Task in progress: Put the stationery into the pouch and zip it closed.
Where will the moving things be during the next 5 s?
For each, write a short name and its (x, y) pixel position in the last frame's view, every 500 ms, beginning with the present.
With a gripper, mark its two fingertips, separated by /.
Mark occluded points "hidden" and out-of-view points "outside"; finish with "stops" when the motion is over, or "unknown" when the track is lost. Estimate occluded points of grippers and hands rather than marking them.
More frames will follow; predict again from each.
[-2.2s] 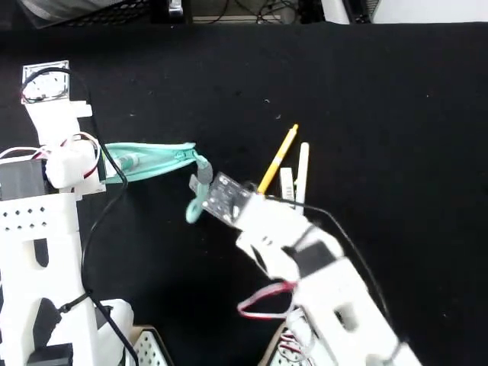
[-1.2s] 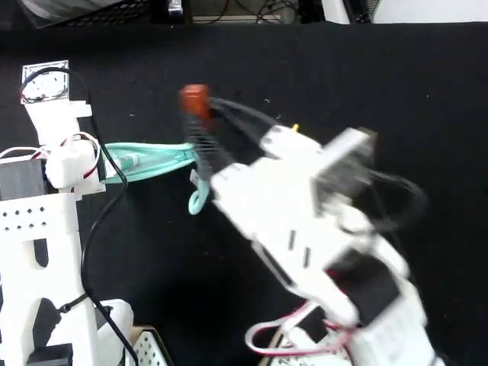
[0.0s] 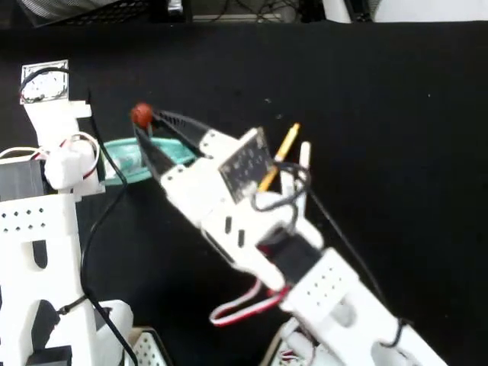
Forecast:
red-capped marker: (143, 133) (122, 168) stops
yellow pen: (276, 164) (276, 164) (276, 164) (276, 164) (276, 164) (279, 165) (283, 154) (282, 140) (258, 141) (220, 150) (183, 153)
right gripper: (133, 124)/(152, 112) (137, 201)/(158, 159) (240, 163)/(273, 141) (281, 141)/(318, 133) (282, 133)/(313, 130) (280, 132)/(299, 132) (278, 118)/(291, 118) (276, 101)/(290, 100) (249, 108)/(267, 102) (208, 131)/(229, 117) (175, 155)/(190, 140)

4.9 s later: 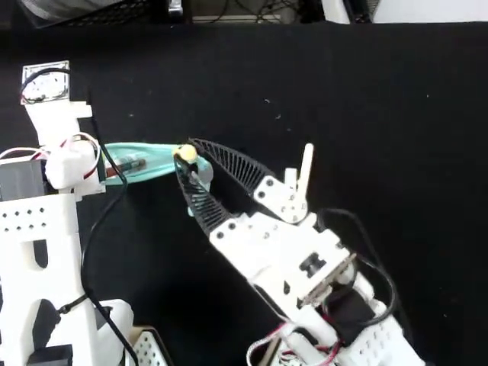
yellow pen: (183, 153) (184, 150) (163, 155) (144, 164) (130, 168) stops
right gripper: (175, 156)/(190, 140) (176, 151)/(191, 136) (153, 156)/(164, 141) (141, 173)/(153, 151) (175, 172)/(197, 149) (276, 153)/(313, 146) (273, 174)/(303, 167) (284, 175)/(307, 172) (280, 176)/(301, 172) (274, 176)/(291, 172) (268, 172)/(286, 167)

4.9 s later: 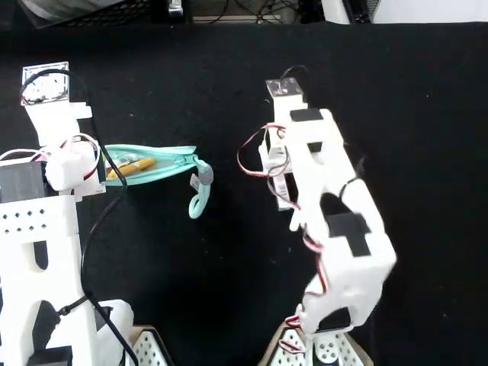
white eraser: (281, 189) hidden (176, 156) (156, 149) (140, 155) (153, 161) (159, 164) stops
right gripper: (270, 176)/(287, 172) (262, 154)/(281, 147) (159, 153)/(173, 135) (142, 146)/(157, 128) (126, 151)/(140, 135) (172, 134)/(198, 111) (264, 138)/(301, 127) (310, 151)/(341, 152) (309, 151)/(333, 153) (303, 153)/(320, 154) (290, 145)/(305, 144)

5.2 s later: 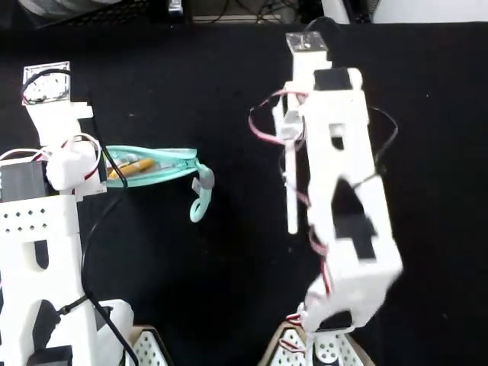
white pen: (291, 184) (255, 178) (213, 167) (177, 153) (165, 138) (144, 149) (141, 181) (145, 173) stops
right gripper: (284, 140)/(299, 138) (244, 149)/(261, 138) (203, 165)/(219, 146) (161, 146)/(177, 129) (147, 129)/(164, 111) (129, 148)/(143, 130) (153, 210)/(163, 187) (179, 190)/(193, 166) (192, 181)/(208, 156) (195, 179)/(211, 155) (198, 178)/(214, 154)

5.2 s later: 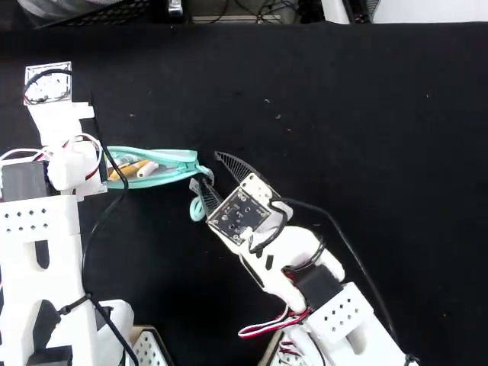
teal mesh zipper pouch: (141, 168) (141, 166) (140, 165) (140, 163) (140, 163) (141, 164) (139, 165) (139, 164) (135, 163) (126, 155) (126, 139)
white pen: (146, 170) (147, 169) (147, 167) (147, 166) (147, 165) (147, 166) (146, 168) (146, 167) (143, 166) (129, 155) (120, 131)
left gripper: (93, 162)/(100, 159) (93, 162)/(100, 159) (92, 162)/(99, 159) (92, 162)/(99, 159) (92, 162)/(99, 159) (92, 162)/(99, 159) (91, 162)/(98, 159) (91, 162)/(98, 159) (87, 160)/(100, 156) (63, 161)/(99, 156) (95, 187)/(146, 200)
right gripper: (200, 177)/(215, 153) (197, 173)/(212, 150) (194, 170)/(209, 147) (192, 166)/(204, 148) (196, 161)/(201, 151) (201, 157)/(207, 144) (195, 161)/(201, 145) (194, 159)/(199, 148) (185, 152)/(189, 144) (169, 135)/(174, 127) (162, 120)/(167, 112)

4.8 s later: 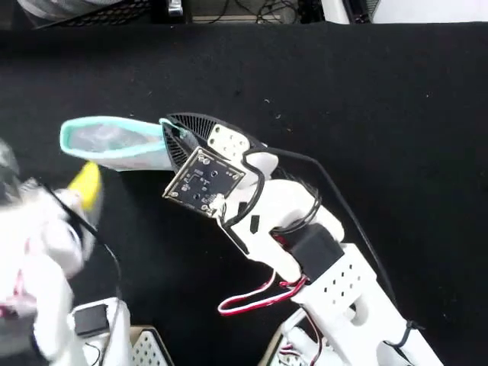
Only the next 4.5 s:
teal mesh zipper pouch: (124, 144) (125, 143) (128, 144) (130, 142) (131, 142) (131, 142) (131, 142) (128, 145) (119, 147) (99, 145)
white pen: (113, 140) (121, 136) (122, 136) (123, 134) (124, 133) (124, 133) (123, 134) (122, 137) (122, 140) hidden
left gripper: (37, 164)/(93, 162) (101, 171)/(152, 183) (104, 166)/(160, 167) (104, 169)/(162, 164) (104, 169)/(162, 163) (104, 169)/(162, 163) (104, 169)/(162, 163) (103, 171)/(163, 166) (91, 172)/(152, 164) (63, 166)/(124, 149)
right gripper: (162, 124)/(168, 115) (165, 131)/(170, 123) (170, 163)/(176, 152) (176, 183)/(192, 162) (181, 183)/(205, 156) (185, 175)/(203, 153) (187, 171)/(203, 153) (186, 178)/(202, 159) (169, 186)/(182, 165) (131, 187)/(139, 168)

